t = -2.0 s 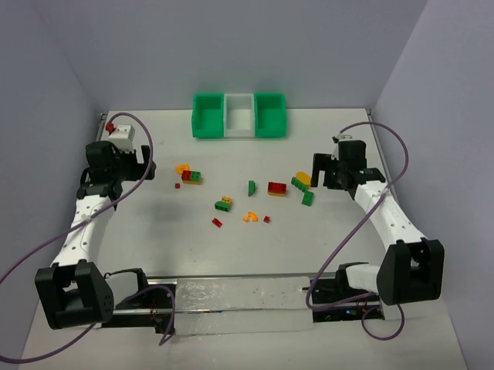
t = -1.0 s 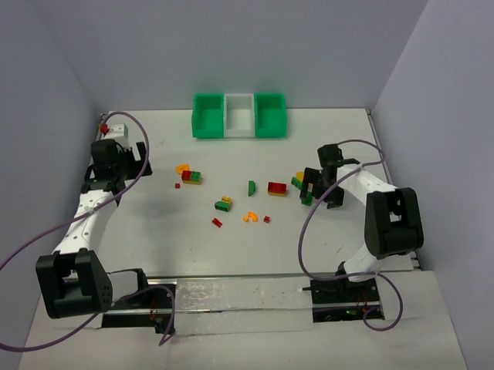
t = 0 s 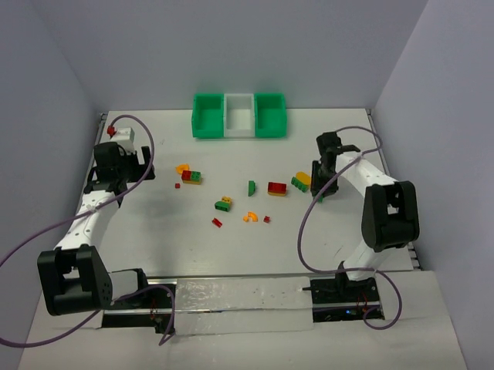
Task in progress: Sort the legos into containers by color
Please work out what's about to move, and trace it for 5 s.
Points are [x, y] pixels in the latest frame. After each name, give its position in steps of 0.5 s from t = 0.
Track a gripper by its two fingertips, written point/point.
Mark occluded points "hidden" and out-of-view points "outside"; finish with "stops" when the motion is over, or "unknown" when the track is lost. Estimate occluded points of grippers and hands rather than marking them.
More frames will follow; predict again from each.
green rectangular brick: [319, 196] hidden hidden hidden [263, 120] hidden [263, 120] hidden [263, 120] stops
green half-round brick: [252, 188] [252, 188] [252, 188] [252, 188] [252, 188] [252, 188] [254, 188] [254, 156] hidden hidden [274, 123]
robot's left gripper: [128, 169]/[153, 167] [139, 161]/[162, 162] [144, 157]/[166, 158] [145, 159]/[167, 160] [141, 158]/[164, 159] [140, 162]/[163, 162] [139, 164]/[163, 164] [144, 166]/[167, 169] [168, 166]/[189, 173] [190, 173]/[208, 182] [203, 183]/[219, 195]
robot's right gripper: [314, 194]/[323, 195] [291, 99]/[300, 99] [265, 117]/[273, 115] [259, 107]/[277, 104] [252, 148]/[270, 143] [249, 180]/[265, 179] [249, 191]/[262, 190] [253, 149]/[259, 148] [281, 104]/[287, 104] [270, 103]/[278, 103] [259, 110]/[279, 108]

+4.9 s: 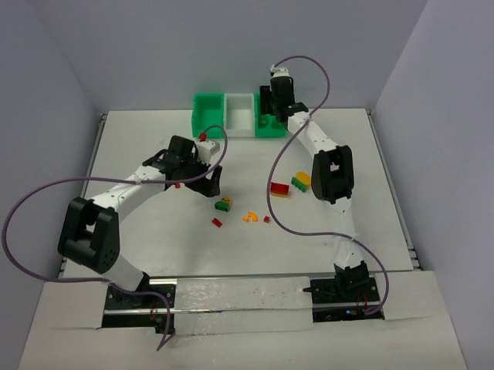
small yellow brick: [227, 200] [227, 200] [227, 200] [227, 200] [227, 199] [227, 197] [228, 194] [236, 189] [242, 187] hidden [249, 177]
robot's left gripper: [202, 183]/[219, 193] [209, 183]/[215, 204] [220, 193]/[217, 214] [223, 192]/[220, 209] [226, 192]/[223, 209] [227, 194]/[223, 207] [226, 195]/[224, 205] [234, 171]/[234, 184] [238, 182]/[237, 195] [242, 184]/[240, 197] [241, 173]/[241, 201]
robot's right gripper: [263, 107]/[280, 106] [256, 105]/[278, 102] [273, 138]/[293, 138] [271, 147]/[290, 149] [270, 151]/[288, 153] [268, 155]/[285, 158] [266, 163]/[283, 168] [250, 179]/[260, 184] [242, 188]/[250, 190] [242, 189]/[247, 191] [242, 189]/[245, 190]

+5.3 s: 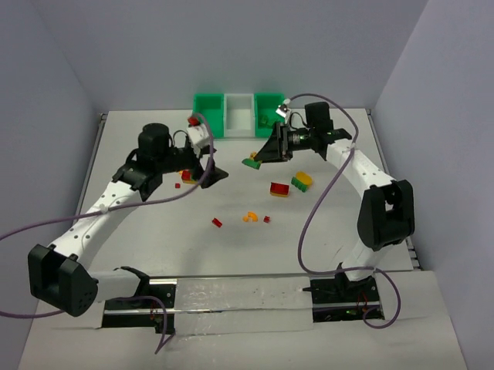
green curved brick: [252, 163] [242, 141] [241, 143] [240, 144] [238, 155] [245, 140] hidden hidden [267, 113] hidden hidden
small yellow brick: [254, 156] [247, 134] [244, 136] [242, 137] [252, 131] [280, 121] [299, 121] [305, 128] [302, 129] hidden hidden
robot's left gripper: [218, 152]/[229, 174] [233, 150]/[238, 151] [236, 145]/[237, 143] [237, 144]/[237, 142] [236, 147]/[237, 146] [236, 152]/[240, 153] [257, 112]/[263, 115] [262, 106]/[268, 110] [249, 87]/[268, 97] [149, 78]/[175, 81] [158, 147]/[179, 151]
robot's right gripper: [254, 159]/[257, 161] [247, 137]/[249, 138] [243, 138]/[245, 139] [241, 140]/[243, 141] [242, 142]/[244, 143] [287, 110]/[291, 112] [303, 124]/[310, 126] [304, 131]/[311, 133] [299, 131]/[306, 132] [253, 119]/[261, 118] [238, 111]/[246, 109]

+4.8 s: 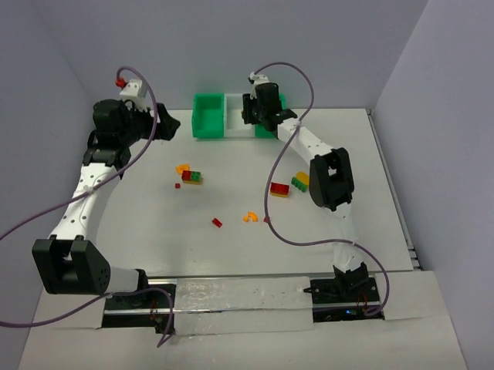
red square brick: [186, 176] [186, 176] [186, 176] [186, 176] [186, 176] [194, 175] [208, 174] [216, 174] stops
green square brick: [196, 177] [196, 177] [196, 177] [196, 177] [196, 177] [204, 176] [217, 175] [226, 173] stops
long yellow brick: [192, 181] [192, 181] [192, 181] [192, 181] [192, 181] [200, 181] [214, 180] [222, 180] stops
robot's left gripper: [155, 118]/[178, 122] [160, 153]/[179, 162] [168, 160]/[174, 176] [180, 163]/[180, 180] [190, 167]/[189, 180] [189, 171]/[188, 178] [209, 170]/[208, 178] [217, 170]/[216, 177] stops
robot's right gripper: [243, 116]/[251, 114] [231, 110]/[247, 107] [227, 125]/[246, 118] [239, 132]/[257, 119] [254, 139]/[271, 130] [253, 142]/[270, 133] [242, 158]/[253, 149] [232, 175]/[238, 165] [228, 179]/[233, 169] [226, 177]/[229, 171] [225, 176]/[227, 172]

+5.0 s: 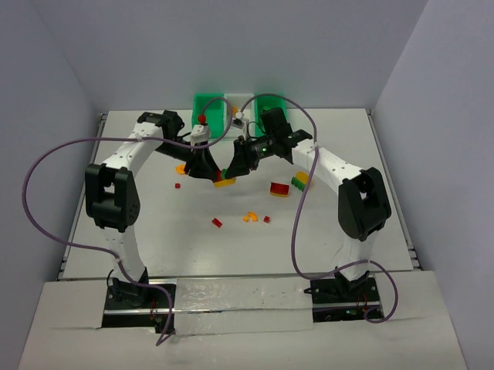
red square brick: [218, 176] [223, 183] [219, 180] [218, 171] [215, 157] [210, 154] [208, 156] [210, 158] [210, 156] [209, 106] hidden
green square brick: [227, 173] [223, 161] [271, 113] [268, 116] [266, 118] hidden hidden hidden hidden hidden hidden
long yellow brick: [225, 182] [229, 187] [225, 183] [225, 173] [222, 159] [218, 155] [216, 157] [218, 159] [218, 159] [239, 157] [249, 129]
robot's left gripper: [220, 173]/[219, 179] [225, 179]/[223, 185] [220, 177]/[219, 182] [218, 167]/[219, 173] [213, 154]/[216, 158] [208, 150]/[212, 155] [207, 153]/[211, 158] [210, 154]/[214, 160] [208, 153]/[213, 159] [206, 101]/[212, 105] [204, 103]/[213, 108]
robot's right gripper: [224, 176]/[227, 172] [223, 163]/[226, 160] [266, 113]/[273, 111] [264, 124]/[272, 122] [255, 121]/[273, 118] [236, 127]/[248, 125] [222, 150]/[232, 158] [217, 159]/[222, 163] [219, 160]/[223, 162] [240, 160]/[245, 161] [254, 134]/[260, 133]

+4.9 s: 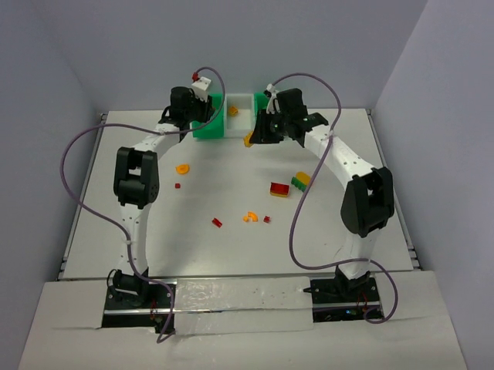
long yellow brick: [250, 139] [248, 102] [239, 111] [238, 117] stops
red and yellow long brick stack: [279, 190] [279, 190] [279, 190] [279, 190] [279, 190] [279, 190] [279, 190] [279, 188] [268, 179] [249, 185] [236, 188]
robot's left gripper: [207, 107]/[213, 110] [195, 95]/[214, 104] [151, 82]/[177, 87] [154, 117]/[178, 120] [167, 127]/[187, 134] [172, 133]/[190, 141] [177, 141]/[194, 148] [198, 149]/[209, 159] [205, 159]/[213, 170] [216, 170]/[219, 183] [223, 185]/[223, 197]
robot's right gripper: [251, 141]/[256, 141] [248, 104]/[254, 103] [234, 117]/[240, 115] [225, 115]/[246, 109] [264, 140]/[278, 123] [280, 192]/[286, 175] [284, 205]/[290, 187] [283, 199]/[289, 185] [278, 190]/[281, 183] [250, 200]/[250, 193] [243, 195]/[243, 189]

